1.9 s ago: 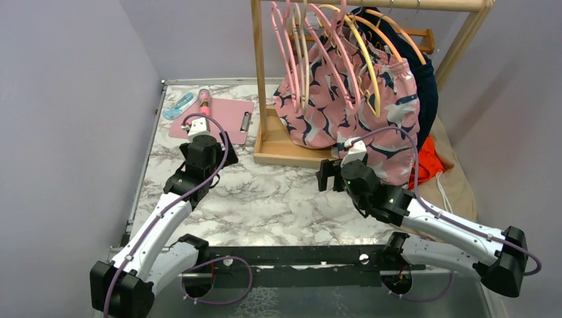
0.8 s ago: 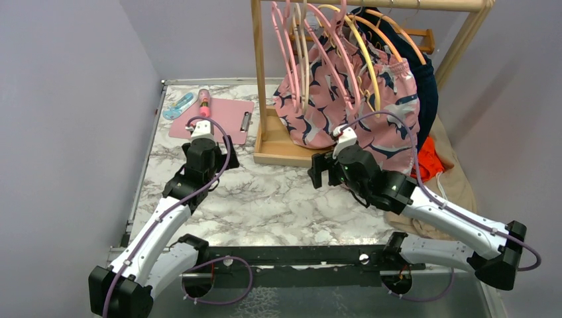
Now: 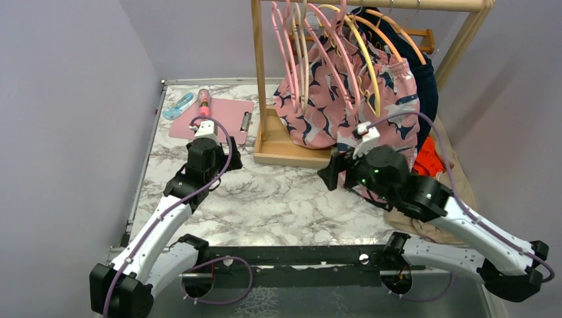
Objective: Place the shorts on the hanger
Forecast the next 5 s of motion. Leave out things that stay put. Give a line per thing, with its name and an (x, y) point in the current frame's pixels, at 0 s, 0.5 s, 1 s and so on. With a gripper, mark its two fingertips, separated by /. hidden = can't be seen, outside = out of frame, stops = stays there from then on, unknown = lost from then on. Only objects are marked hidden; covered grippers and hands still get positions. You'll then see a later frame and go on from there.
robot's left gripper: (213, 156)/(238, 153) (215, 156)/(240, 154) (217, 158)/(242, 155) (221, 158)/(246, 157) (225, 159)/(250, 159) (231, 161)/(256, 162) (236, 162)/(260, 164) (237, 163)/(262, 166) (238, 165)/(263, 167) stops
robot's right gripper: (319, 171)/(342, 162) (338, 100)/(368, 89) (361, 42)/(398, 44) (398, 46)/(430, 57) (423, 63)/(450, 80) (443, 90)/(466, 112) (425, 145)/(445, 166) (410, 169)/(425, 190) (404, 176)/(416, 196) (412, 166)/(424, 186) (424, 165)/(435, 185)

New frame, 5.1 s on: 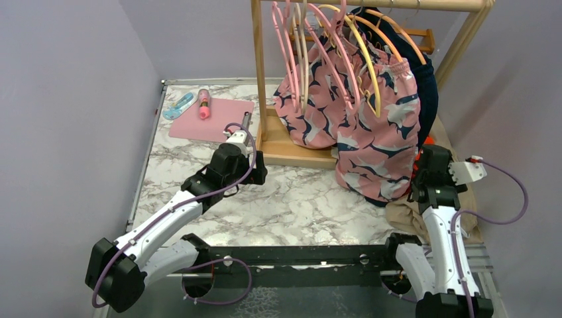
orange shorts: (423, 163) (423, 163) (423, 162) (438, 148) (441, 127) (396, 135) (344, 120) (306, 133) (267, 211) (276, 187) (287, 192)
robot's left gripper: (242, 167)/(266, 170) (242, 167)/(266, 170) (243, 168)/(267, 171) (243, 167)/(267, 171) (231, 162)/(257, 163) (204, 156)/(232, 152) (188, 158)/(215, 151) (187, 158)/(215, 151) (185, 159)/(212, 151) (191, 157)/(219, 151) (213, 155)/(240, 154)
robot's right gripper: (431, 164)/(440, 185) (419, 167)/(429, 186) (424, 173)/(424, 173) (454, 129)/(454, 129) (467, 90)/(467, 90) (436, 91)/(436, 91) (377, 61)/(377, 60) (318, 98)/(318, 98) (274, 178)/(274, 178) (289, 138)/(289, 138) (294, 191)/(294, 191)

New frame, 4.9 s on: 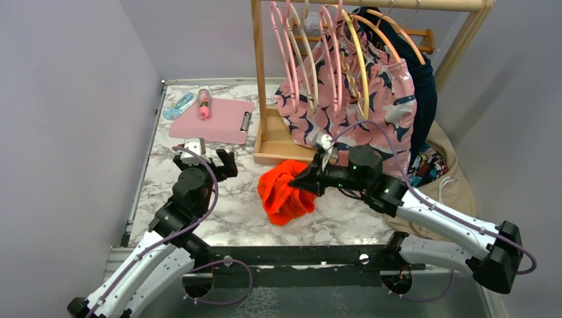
robot's left gripper: (204, 155)/(231, 152) (238, 159)/(262, 164) (251, 185)/(271, 186) (256, 203)/(275, 205) (260, 205)/(276, 207) (268, 201)/(269, 201) (252, 179)/(252, 179) (239, 173)/(239, 173) (240, 174)/(240, 174) (242, 169)/(242, 169) (247, 174)/(247, 174)
robot's right gripper: (289, 181)/(289, 181) (297, 184)/(297, 184) (302, 181)/(302, 181) (300, 183)/(300, 183) (299, 184)/(299, 184) (298, 187)/(298, 187) (299, 192)/(305, 184) (298, 209)/(307, 198) (296, 224)/(306, 213) (309, 190)/(310, 189) (316, 180)/(316, 180)

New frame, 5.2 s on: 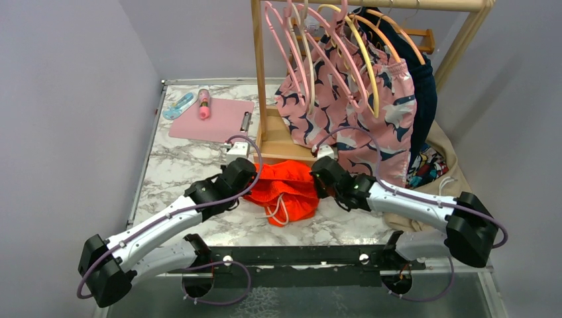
orange shorts: (284, 190) (284, 190) (284, 190) (285, 190) (287, 191) (288, 191) (287, 190) (282, 186) (267, 172) (251, 151) (252, 147)
robot's left gripper: (244, 180)/(244, 180) (247, 177)/(247, 177) (242, 180)/(255, 180) (238, 191)/(259, 192) (240, 196)/(260, 197) (245, 200)/(265, 203) (244, 199)/(247, 199) (238, 171)/(238, 171) (217, 146)/(217, 146) (182, 113)/(183, 113) (153, 65)/(153, 65)
robot's right gripper: (315, 185)/(316, 185) (313, 193)/(320, 190) (318, 194)/(318, 194) (318, 191)/(318, 191) (322, 185)/(322, 185) (321, 185)/(321, 185) (319, 185)/(319, 185) (315, 182)/(315, 182) (315, 157)/(315, 157) (326, 119)/(327, 119) (345, 79)/(345, 79)

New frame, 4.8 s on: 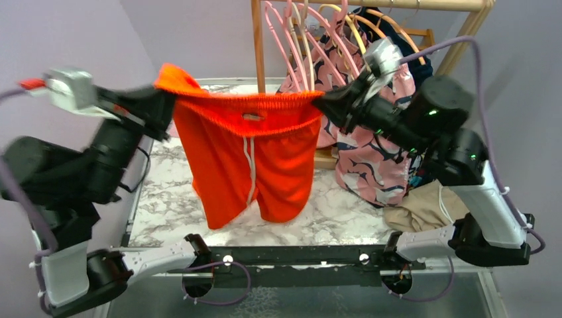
orange shorts: (249, 149) (257, 143) (258, 144) (259, 144) (258, 147) (260, 175) (267, 193) (264, 186) (262, 164) (261, 138) (263, 158)
robot's left gripper: (173, 81)/(173, 81) (186, 104)/(186, 104) (181, 94)/(182, 94) (179, 71)/(179, 71) (177, 90)/(177, 90) (197, 116)/(197, 116) (225, 153)/(225, 153) (228, 172)/(228, 172) (144, 111)/(144, 111) (187, 89)/(187, 89) (210, 134)/(210, 134)
robot's right gripper: (313, 96)/(313, 96) (322, 110)/(322, 110) (334, 101)/(334, 101) (347, 83)/(347, 83) (328, 96)/(328, 96) (320, 127)/(320, 127) (316, 155)/(316, 155) (315, 174)/(315, 174) (370, 131)/(370, 131) (343, 110)/(343, 110) (322, 145)/(322, 145)

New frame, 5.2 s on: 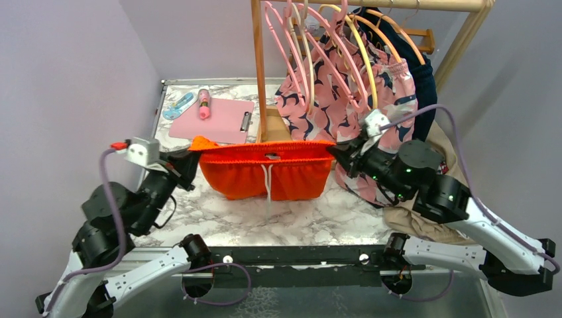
orange shorts: (264, 169) (267, 191) (273, 201) stops
robot's left gripper: (199, 146)/(199, 146) (220, 158)/(220, 158) (238, 177)/(238, 177) (234, 171)/(234, 171) (239, 185)/(239, 185) (237, 180)/(241, 180) (234, 181)/(244, 179) (234, 180)/(243, 179) (226, 179)/(250, 175) (219, 156)/(245, 157) (210, 158)/(237, 157)
robot's right gripper: (329, 144)/(329, 144) (320, 166)/(320, 166) (314, 184)/(314, 184) (316, 180)/(316, 180) (317, 185)/(317, 185) (314, 188)/(318, 187) (313, 188)/(320, 185) (314, 185)/(319, 184) (315, 183)/(322, 180) (322, 159)/(332, 147) (322, 79)/(337, 71)

